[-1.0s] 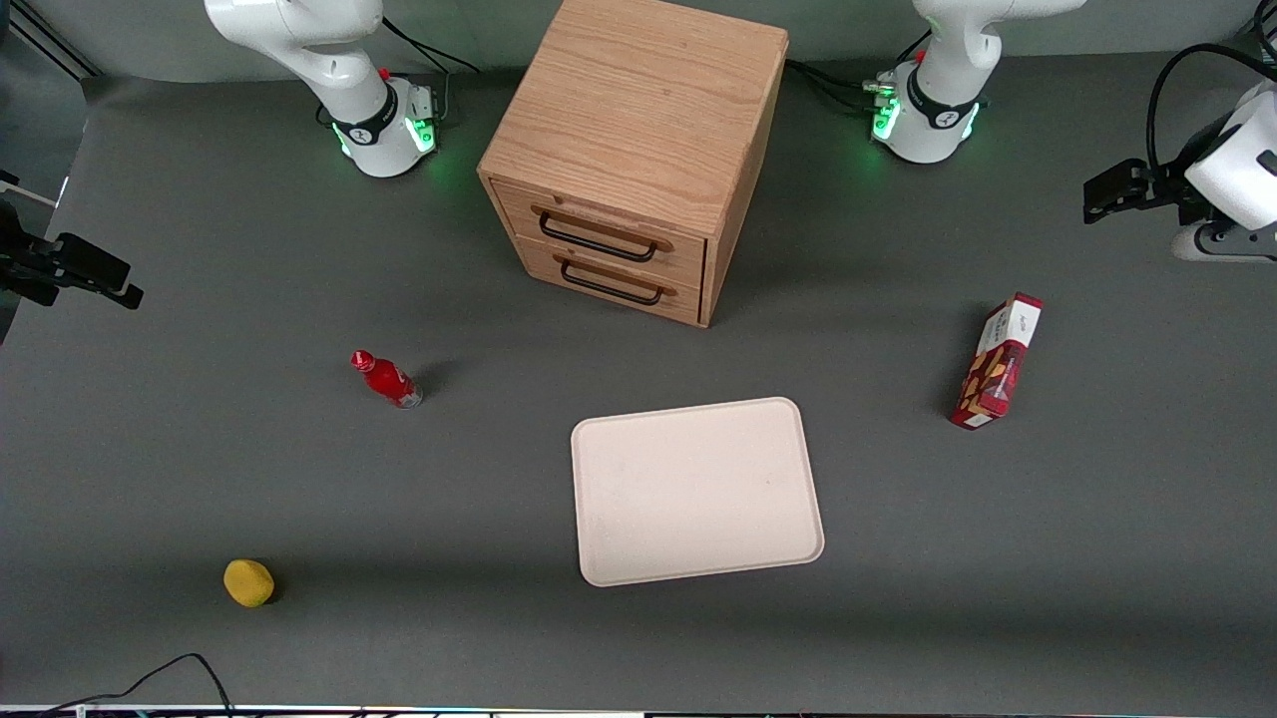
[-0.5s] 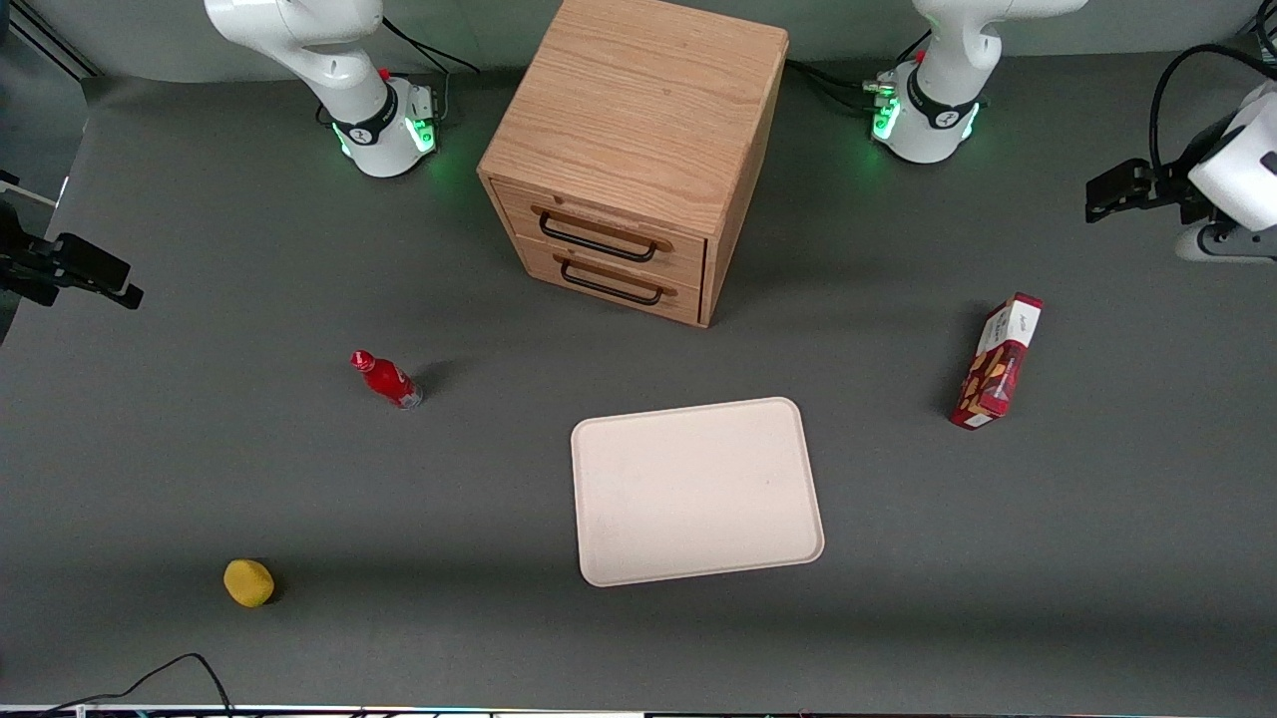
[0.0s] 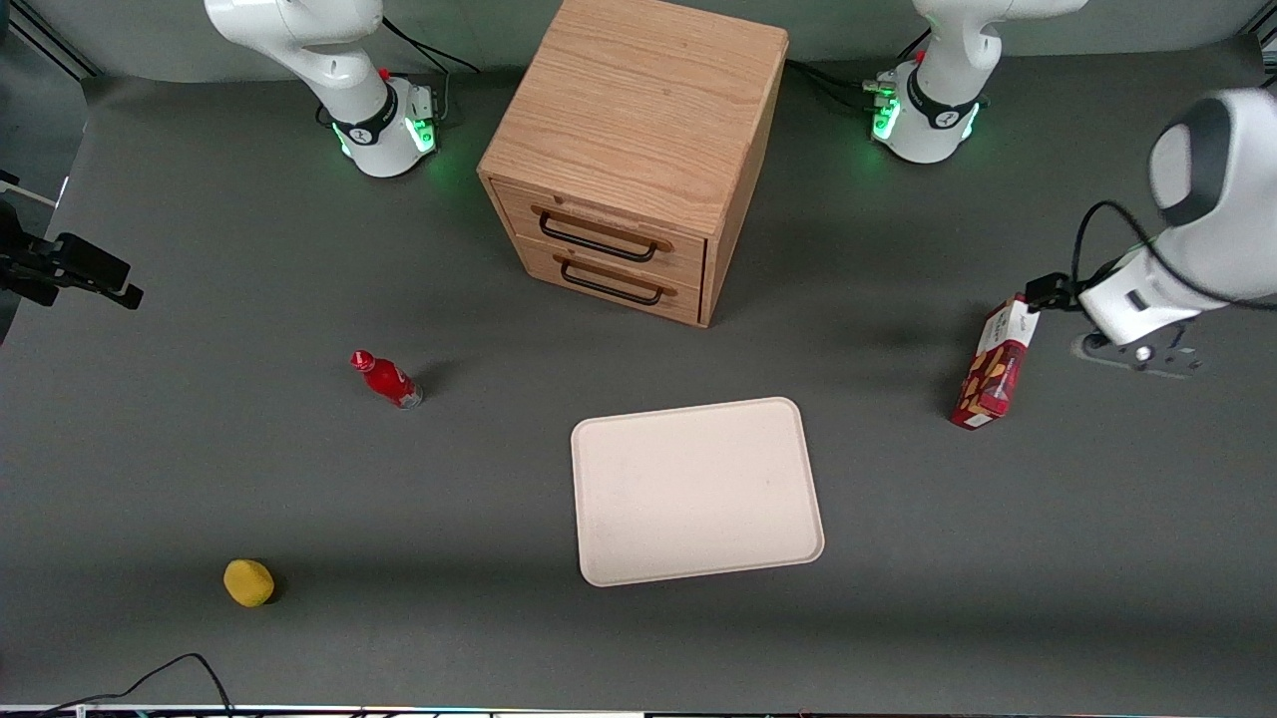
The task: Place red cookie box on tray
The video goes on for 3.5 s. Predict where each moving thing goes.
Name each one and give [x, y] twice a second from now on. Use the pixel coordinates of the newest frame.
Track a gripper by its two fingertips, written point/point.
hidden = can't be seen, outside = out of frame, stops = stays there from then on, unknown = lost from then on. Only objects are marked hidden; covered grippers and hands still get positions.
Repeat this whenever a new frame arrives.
red cookie box: [996, 361] [996, 361] [1015, 362] [999, 364] [848, 405] [785, 455] [778, 469] [778, 469]
gripper: [1031, 307]/[1100, 320] [980, 349]/[1034, 367] [991, 368]/[1003, 371] [1022, 373]/[1033, 375] [827, 406]/[838, 404] [776, 467]/[788, 465] [795, 460]/[851, 447] [995, 324]/[1077, 320]

